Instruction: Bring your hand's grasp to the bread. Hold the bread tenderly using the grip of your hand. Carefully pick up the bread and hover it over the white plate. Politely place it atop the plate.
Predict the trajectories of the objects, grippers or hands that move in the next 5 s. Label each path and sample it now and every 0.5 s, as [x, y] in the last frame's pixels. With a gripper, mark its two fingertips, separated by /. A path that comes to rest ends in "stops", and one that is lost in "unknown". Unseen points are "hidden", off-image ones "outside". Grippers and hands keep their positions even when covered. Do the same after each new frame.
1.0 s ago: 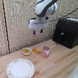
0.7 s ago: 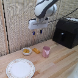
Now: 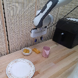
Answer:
golden-brown bread piece: [36, 51] [36, 51] [36, 51] [37, 51] [37, 49] [37, 44] [37, 37] [32, 39] [26, 48] [22, 60] [21, 67]
gripper: [42, 39]/[36, 41] [40, 45]/[35, 47] [40, 48]/[35, 50] [40, 50]/[35, 52] [39, 50]/[36, 51] [39, 44]/[36, 45] [39, 37]/[35, 38] [34, 38]/[30, 39] [27, 46]/[23, 48] [23, 59]/[18, 62] [22, 66]/[17, 69]

